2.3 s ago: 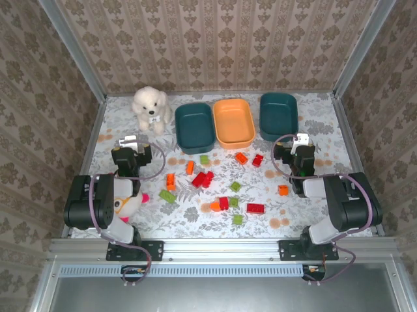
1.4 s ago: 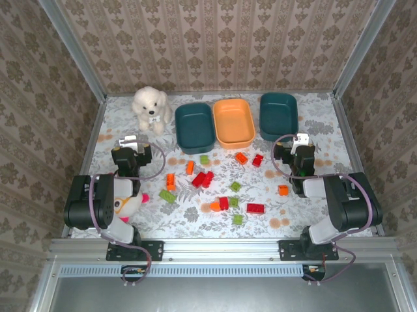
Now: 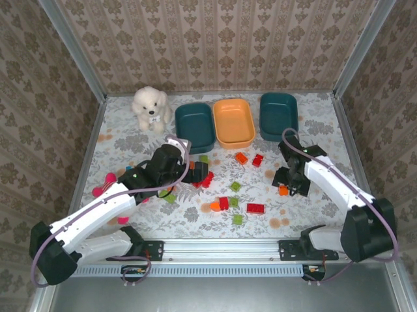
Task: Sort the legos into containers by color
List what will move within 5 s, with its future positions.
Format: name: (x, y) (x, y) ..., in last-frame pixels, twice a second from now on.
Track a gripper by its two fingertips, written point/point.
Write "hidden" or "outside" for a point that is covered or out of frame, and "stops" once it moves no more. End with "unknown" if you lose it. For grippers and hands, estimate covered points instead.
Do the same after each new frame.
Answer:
small square orange brick: (283, 190) (283, 190) (281, 172) (279, 142) (277, 130) (276, 129) (276, 128) (276, 128) (276, 128) (276, 128) hidden
robot's left gripper: (182, 162)/(204, 166) (184, 164)/(206, 168) (189, 163)/(210, 168) (192, 155)/(213, 157) (187, 120)/(208, 116) (181, 129)/(201, 123) (159, 170)/(177, 164) (157, 204)/(169, 194) (163, 203)/(174, 193) (164, 204)/(169, 199) (161, 168)/(167, 165)
robot's right gripper: (279, 186)/(297, 192) (273, 189)/(290, 191) (274, 188)/(284, 189) (272, 157)/(279, 158) (276, 119)/(281, 121) (270, 117)/(283, 121) (231, 121)/(246, 120) (215, 180)/(227, 174) (212, 180)/(224, 173) (212, 180)/(224, 173) (214, 152)/(227, 149)

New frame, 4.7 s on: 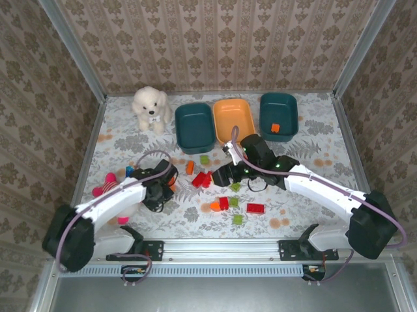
small red brick: hidden hidden (257, 160) (257, 160) hidden hidden hidden hidden (233, 131) (235, 129) hidden
robot's left gripper: (158, 203)/(164, 199) (177, 145)/(184, 142) (193, 132)/(198, 130) (189, 132)/(202, 128) (190, 142)/(207, 141) (187, 161)/(205, 160) (185, 159)/(205, 158) (186, 144)/(205, 141) (179, 137)/(197, 131) (167, 154)/(186, 147) (165, 161)/(183, 156)
robot's right gripper: (212, 177)/(223, 171) (224, 134)/(237, 134) (238, 126)/(252, 129) (249, 138)/(265, 143) (257, 163)/(272, 168) (251, 158)/(264, 164) (255, 159)/(262, 163) (243, 138)/(249, 139) (231, 128)/(237, 129) (225, 120)/(239, 122) (230, 133)/(244, 132)

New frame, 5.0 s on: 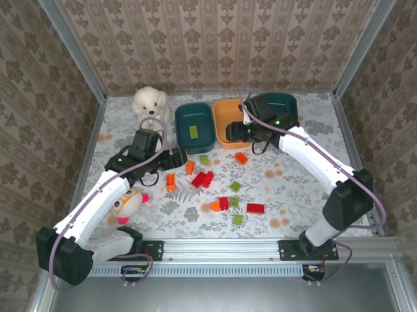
small square green brick: (235, 187) (235, 187) hidden hidden hidden (202, 135) (203, 137) (205, 139) stops
long red brick: (255, 208) (255, 208) (255, 208) (255, 208) (255, 208) (255, 208) (255, 208) (255, 208) (255, 208) (255, 205) (253, 195)
robot's left gripper: (165, 161)/(183, 157) (207, 177)/(222, 184) (227, 180)/(241, 189) (231, 183)/(238, 189) (221, 158)/(227, 161) (199, 130)/(206, 130) (199, 138)/(211, 136) (197, 131)/(215, 132) (197, 174)/(212, 184) (194, 175)/(209, 186) (192, 171)/(209, 181)
robot's right gripper: (230, 133)/(244, 133) (244, 174)/(258, 175) (262, 185)/(279, 186) (263, 187)/(279, 189) (255, 181)/(272, 182) (242, 163)/(259, 166) (241, 149)/(259, 153) (251, 163)/(269, 172) (251, 193)/(262, 212) (251, 199)/(255, 214) (253, 186)/(255, 193)

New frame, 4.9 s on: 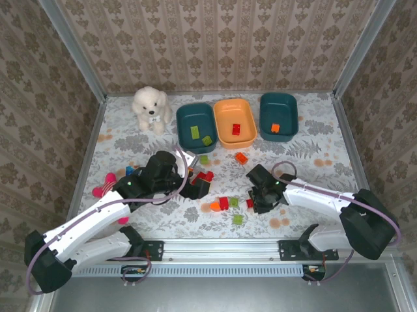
long red brick: (254, 203) (248, 163) (244, 132) (246, 135) (246, 135) (246, 135) (246, 135) (246, 135) (246, 135) (246, 135) hidden
robot's left gripper: (193, 174)/(209, 184) (187, 143)/(205, 143) (190, 136)/(208, 135) (188, 141)/(207, 140) (212, 171)/(226, 184) (231, 209)/(236, 227) (236, 207)/(238, 227) (237, 209)/(238, 228) (239, 216)/(239, 226) (237, 186)/(240, 192) (201, 129)/(207, 131)
robot's right gripper: (252, 199)/(254, 206) (238, 126)/(244, 130) (242, 130)/(249, 132) (236, 127)/(250, 130) (238, 133)/(252, 137) (268, 180)/(279, 185) (275, 189)/(285, 196) (273, 189)/(283, 197) (270, 186)/(280, 194) (265, 174)/(276, 181) (232, 141)/(245, 147)

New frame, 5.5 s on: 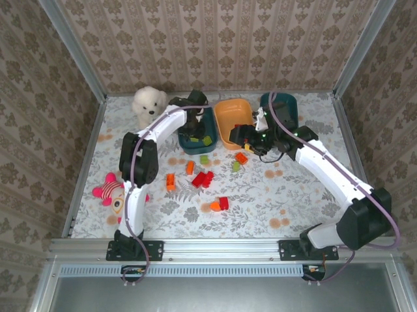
long orange brick: (170, 181) (170, 181) (170, 181) (171, 182) (173, 182) hidden (268, 125) stops
robot's left gripper: (192, 137)/(198, 138) (187, 138)/(201, 139) (140, 163)/(155, 155) (125, 190)/(141, 182) (123, 197)/(139, 189) (138, 183)/(153, 177) (191, 158)/(206, 158) (205, 148)/(220, 148) (206, 145)/(221, 145) (186, 154)/(201, 153) (215, 187)/(225, 199)
robot's right gripper: (229, 139)/(242, 146) (220, 143)/(234, 147) (169, 173)/(185, 171) (168, 186)/(183, 184) (167, 185)/(178, 184) (177, 164)/(184, 163) (270, 120)/(276, 122) (267, 126)/(273, 128) (264, 123)/(276, 126) (243, 129)/(257, 130) (248, 181)/(260, 179)

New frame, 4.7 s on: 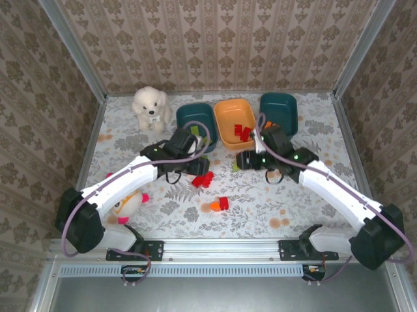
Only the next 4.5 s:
chunky red brick: (223, 203) hidden hidden hidden hidden hidden hidden (226, 140) hidden (226, 140)
robot's left gripper: (191, 164)/(205, 167) (223, 191)/(231, 205) (222, 193)/(229, 210) (222, 198)/(225, 205) (223, 157)/(229, 163) (223, 130)/(230, 134) (223, 132)/(233, 137) (221, 123)/(233, 127) (162, 145)/(178, 141) (138, 183)/(156, 174)
robot's right gripper: (239, 159)/(251, 158) (251, 181)/(264, 180) (258, 184)/(271, 184) (259, 185)/(272, 185) (257, 169)/(270, 170) (254, 139)/(267, 144) (256, 138)/(268, 144) (253, 141)/(266, 146) (205, 167)/(219, 164) (184, 171)/(197, 171)

